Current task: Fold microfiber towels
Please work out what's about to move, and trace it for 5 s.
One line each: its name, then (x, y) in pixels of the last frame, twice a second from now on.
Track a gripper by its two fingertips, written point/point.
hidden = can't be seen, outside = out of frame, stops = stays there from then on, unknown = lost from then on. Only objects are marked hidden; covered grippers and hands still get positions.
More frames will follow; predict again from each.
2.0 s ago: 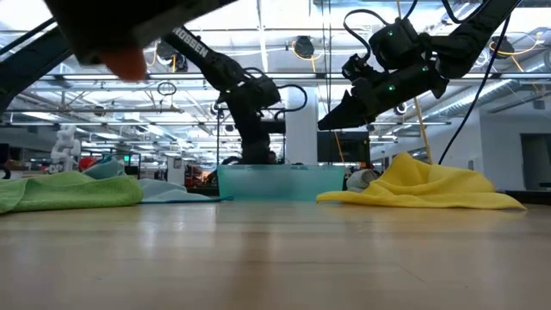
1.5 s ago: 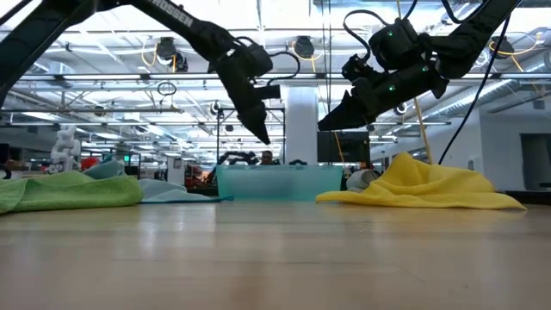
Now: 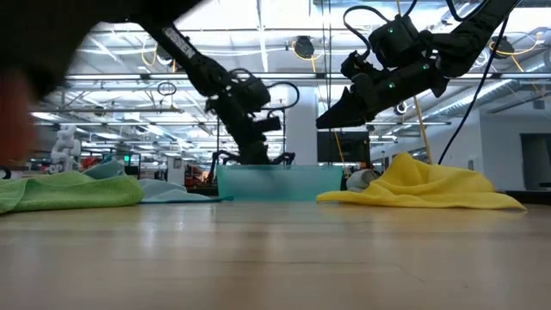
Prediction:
teal plastic bin: (280, 183) (278, 183) (277, 183) (274, 183) (271, 183) stops
robot's left gripper: (275, 177)/(275, 177) (278, 181)/(278, 182) (251, 182)/(251, 182) (238, 182)/(238, 182) (270, 170)/(270, 170) (270, 183)/(270, 183) (255, 136)/(255, 136) (223, 113)/(223, 113) (223, 112)/(223, 112) (223, 101)/(223, 101) (224, 99)/(223, 99)
robot's right gripper: (316, 122)/(317, 125) (316, 122)/(318, 126) (315, 121)/(317, 125) (314, 118)/(315, 122) (313, 117)/(315, 122) (313, 117)/(315, 121) (315, 122)/(318, 127) (323, 133)/(327, 139) (375, 151)/(381, 158) (340, 163)/(350, 163) (334, 188)/(344, 184)

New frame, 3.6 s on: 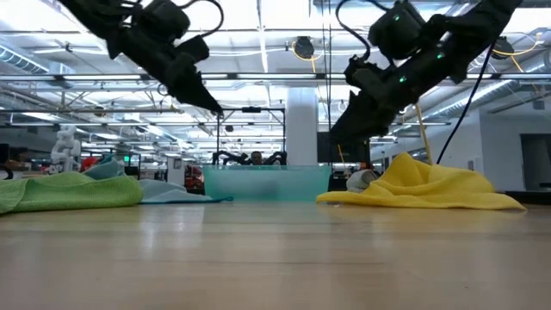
yellow microfiber towel: (424, 188) (424, 188) (424, 188) (424, 188) (425, 189) (431, 191) (416, 181) (402, 171) (390, 166) (384, 168) (377, 170)
robot's left gripper: (221, 111)/(221, 111) (224, 109)/(224, 108) (223, 101)/(223, 101) (224, 100)/(223, 99) (222, 99)/(222, 99) (223, 97)/(222, 97) (232, 93)/(227, 92) (278, 91)/(277, 104) (309, 90)/(311, 110) (316, 95)/(316, 96) (313, 103)/(313, 104)
robot's right gripper: (329, 135)/(333, 141) (378, 155)/(385, 161) (334, 168)/(344, 167) (337, 194)/(346, 190) (349, 202)/(357, 200) (353, 195)/(353, 195) (336, 119)/(336, 120) (335, 112)/(336, 113) (334, 108)/(334, 109) (333, 105)/(333, 106) (365, 98)/(367, 122)

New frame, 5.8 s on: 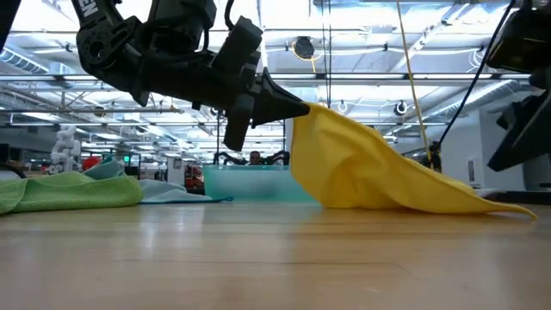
yellow microfiber towel: (372, 171) (371, 172) (368, 167) (355, 140) (341, 113) (325, 92) (304, 97) (268, 132) (235, 135) (198, 152) (155, 208)
robot's left gripper: (311, 109)/(311, 110) (310, 110)/(310, 111) (310, 112)/(310, 112) (301, 93)/(301, 94) (267, 31)/(267, 31) (257, 28)/(257, 28) (210, 9)/(209, 9) (166, 79)/(165, 78) (59, 131)/(58, 131) outside outside
robot's right gripper: (514, 145)/(495, 161) (528, 197)/(511, 198) (514, 212)/(509, 210) (481, 151)/(481, 151) (396, 14)/(396, 14) outside outside (388, 23)/(387, 24) (324, 15)/(324, 18) (316, 38)/(312, 70) (298, 109)/(297, 121)

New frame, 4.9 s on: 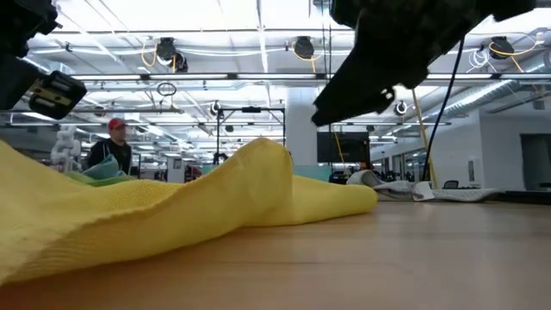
yellow microfiber towel: (155, 208) (153, 208) (151, 207) (149, 210) (147, 212) (146, 225) (174, 213) (208, 195) (243, 177) (225, 191) (220, 194)
robot's left gripper: outside outside outside outside outside outside (3, 93)/outside (10, 73)/(7, 72) (68, 67)/(67, 66) (100, 96)/(98, 95) (126, 69)/(123, 68)
robot's right gripper: (311, 108)/(311, 121) (265, 107)/(269, 121) (259, 149)/(263, 160) (346, 135)/(346, 140) (257, 166)/(259, 169) (381, 202)/(381, 202) (403, 176)/(403, 176) (378, 221)/(378, 221) (361, 201)/(361, 201) (352, 144)/(347, 149) (313, 181)/(290, 175)

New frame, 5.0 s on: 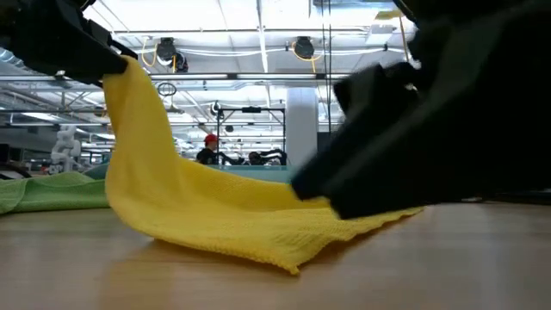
yellow microfiber towel: (220, 194) (220, 193) (221, 191) (225, 188) (263, 108) (251, 153) (247, 184) (254, 193) (260, 201) (255, 204) (251, 205)
robot's left gripper: (126, 69)/(123, 68) (128, 59)/(128, 58) (129, 59)/(127, 57) (120, 54)/(119, 53) outside (84, 47)/(80, 46) (153, 133)/(152, 133) (175, 146)/(175, 147) (180, 183)/(180, 183) (185, 189)/(185, 189) (185, 174)/(190, 181)
robot's right gripper: (313, 181)/(290, 175) (295, 222)/(268, 199) (299, 276)/(285, 254) (310, 202)/(309, 201) (439, 3)/(437, 5) (385, 96)/(384, 97) (368, 171)/(368, 171) (361, 173)/(362, 173) (360, 176)/(360, 176) (359, 176)/(361, 176) (353, 172)/(362, 174)

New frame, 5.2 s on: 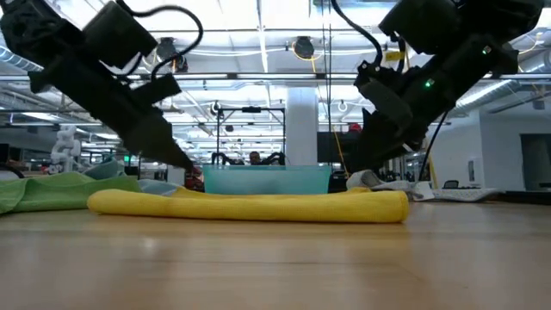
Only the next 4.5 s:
yellow microfiber towel: (251, 205) (251, 206) (251, 207) (252, 207) (253, 207) (253, 207) (253, 207) (258, 204) (266, 198) (279, 189)
robot's left gripper: (190, 163)/(193, 168) (188, 189)/(189, 191) (198, 205)/(198, 206) (210, 176)/(210, 176) (224, 112)/(224, 112) (307, 92)/(309, 91) (383, 149)/(400, 165) (376, 199)/(394, 218) (373, 213)/(374, 215) (367, 156)/(368, 157)
robot's right gripper: (344, 163)/(351, 166) (331, 179)/(332, 179) (346, 201)/(346, 201) (352, 176)/(352, 176) (362, 153)/(362, 153) (411, 146)/(411, 146) (488, 188)/(488, 188) (488, 187)/(487, 188) (446, 167)/(446, 167) (396, 144)/(385, 143)

